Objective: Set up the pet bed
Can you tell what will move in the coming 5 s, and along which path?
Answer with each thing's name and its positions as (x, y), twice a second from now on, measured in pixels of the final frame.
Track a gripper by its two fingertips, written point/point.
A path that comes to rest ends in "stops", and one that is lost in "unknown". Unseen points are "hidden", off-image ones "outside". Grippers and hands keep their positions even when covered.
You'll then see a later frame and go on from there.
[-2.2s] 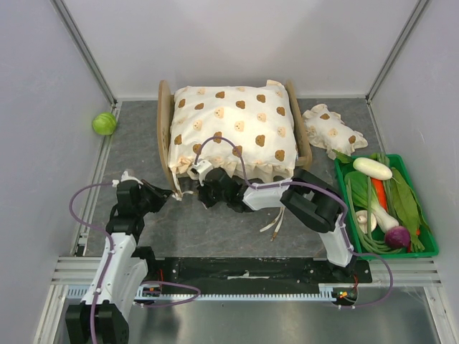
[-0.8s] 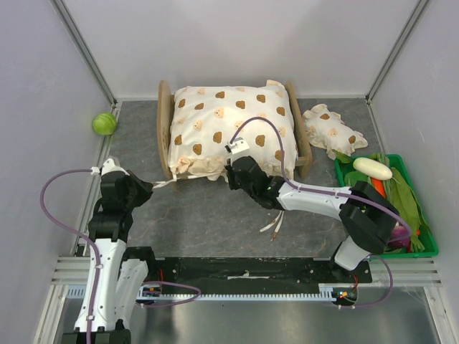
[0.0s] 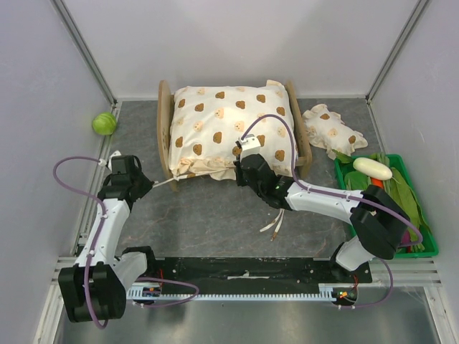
wooden pet bed frame: (234, 134) (234, 134) (234, 134) (234, 134) (234, 134) (234, 134) (230, 136) (218, 143) (210, 147) (203, 150) (202, 150)
large bear-print cushion with ties: (232, 132) (232, 132) (232, 132) (232, 132) (232, 132) (232, 132) (230, 135) (221, 145) (212, 148) (204, 151) (202, 152)
robot's left gripper: (149, 185)/(149, 185) (146, 180)/(146, 180) (147, 176)/(153, 170) (123, 172)/(142, 157) (134, 157)/(154, 148) (134, 155)/(156, 149) (165, 156)/(187, 156) (220, 171)/(244, 177) (236, 192)/(259, 195) (235, 192)/(255, 193) (241, 185)/(243, 185)
robot's right gripper: (237, 168)/(237, 168) (238, 167)/(238, 167) (222, 188)/(222, 188) (230, 180)/(250, 169) (309, 128)/(335, 130) (305, 144)/(320, 145) (304, 151)/(304, 151) (291, 172)/(291, 172) (283, 173)/(283, 173) (278, 171)/(279, 171) (269, 175)/(283, 176)

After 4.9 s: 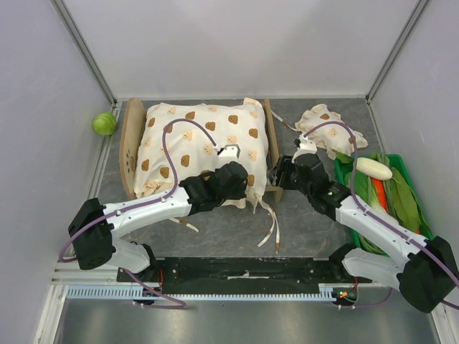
robot's left gripper: (241, 187)/(245, 187) (239, 174)/(239, 174) (234, 169)/(234, 169) stops
robot's right gripper: (268, 174)/(281, 175) (272, 188)/(279, 186) (257, 204)/(260, 202) (244, 195)/(247, 194) (239, 195)/(243, 194) (238, 194)/(243, 192) (240, 198)/(242, 197) (253, 188)/(253, 188) (263, 152)/(263, 152) (259, 144)/(259, 144) (260, 142)/(260, 142)

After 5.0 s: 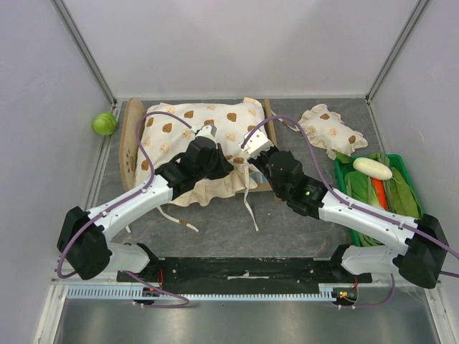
wooden pet bed frame: (202, 150) (202, 150) (202, 150) (202, 150) (202, 150) (202, 150) (203, 149) (203, 149) (201, 160) stops
large bear-print cushion with ties: (200, 150) (200, 150) (200, 150) (200, 150) (201, 150) (201, 150) (202, 150) (203, 150) (202, 161) stops
robot's right gripper: (260, 142)/(260, 142) (262, 148)/(262, 148) (269, 155)/(269, 155) (269, 151)/(269, 151) (268, 175)/(268, 175) (266, 174)/(281, 168) (272, 177)/(289, 173) (280, 173)/(280, 173) (272, 185)/(284, 182) (257, 191)/(269, 181) (255, 191)/(262, 183)

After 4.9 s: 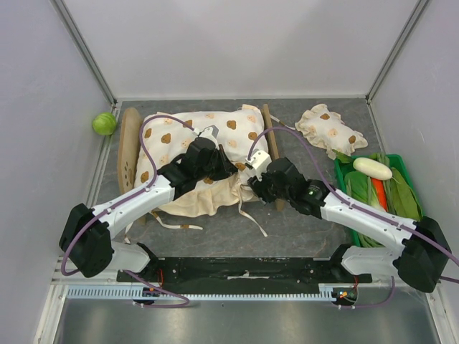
wooden pet bed frame: (201, 160) (201, 160) (201, 160) (201, 160) (201, 160) (203, 157) (193, 143) stops
large bear-print cushion with ties: (202, 161) (202, 161) (202, 161) (202, 161) (203, 161) (206, 157) (196, 141) stops
robot's left gripper: (236, 169)/(236, 169) (235, 168)/(235, 168) (237, 169)/(237, 169) (237, 171)/(249, 168) (230, 168)/(244, 167) (227, 182)/(240, 182) (228, 190)/(241, 191) (221, 191)/(235, 192) (218, 191)/(233, 191) (216, 192)/(231, 192) (214, 193)/(229, 193)
robot's right gripper: (255, 192)/(263, 183) (267, 179)/(267, 179) (271, 177)/(284, 170) (284, 173)/(301, 170) (280, 174)/(296, 172) (283, 172)/(283, 172) (268, 152)/(271, 151) (278, 164)/(293, 165) (261, 195)/(272, 197) (251, 180)/(259, 183) (258, 179)/(258, 179)

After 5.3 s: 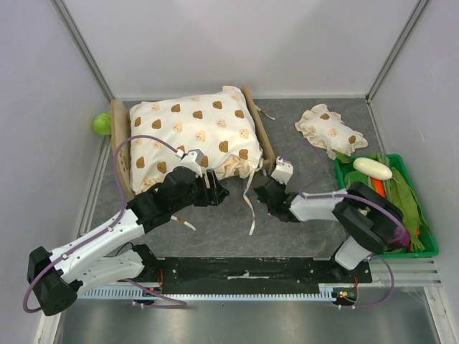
large bear-print cushion with ties: (194, 139) (194, 139) (196, 144) (198, 147) stops
robot's left gripper: (213, 192)/(228, 192) (218, 193)/(235, 193) (224, 195)/(242, 195) (248, 184)/(262, 184) (259, 169)/(271, 168) (259, 172)/(273, 170) (246, 177)/(260, 177) (239, 210)/(252, 212) (242, 223)/(256, 227) (256, 225)/(256, 225) (271, 205)/(271, 205)
robot's right gripper: (265, 189)/(265, 189) (272, 200)/(272, 200) (275, 219)/(275, 219) (272, 219)/(272, 219) (268, 219)/(268, 219) (268, 223)/(268, 223) (269, 223)/(269, 223) (270, 220)/(270, 220) (273, 222)/(273, 222) (275, 223)/(275, 223) (276, 225)/(276, 225)

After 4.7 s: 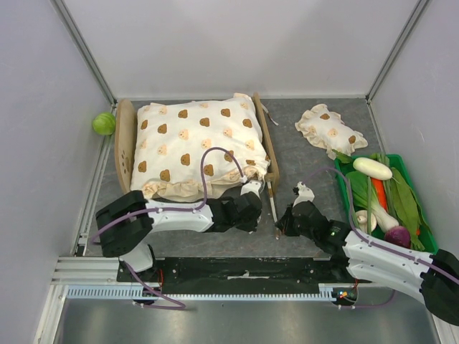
robot's left gripper: (257, 224)/(257, 224) (282, 197)/(282, 197) (276, 198)/(290, 200) (257, 192)/(273, 193) (257, 192)/(267, 192) (264, 188)/(268, 188) (262, 192)/(269, 191) (262, 191)/(263, 190) (260, 190)/(260, 190) (258, 195)/(258, 195) (256, 197)/(256, 197)
robot's right gripper: (276, 224)/(276, 224) (275, 225)/(275, 225) (275, 222)/(275, 222) (266, 225)/(266, 225) (264, 224)/(264, 224) (264, 223)/(264, 223) (264, 222)/(264, 222) (266, 222)/(266, 222) (266, 220)/(266, 220) (269, 205)/(269, 205) (272, 189)/(272, 189)

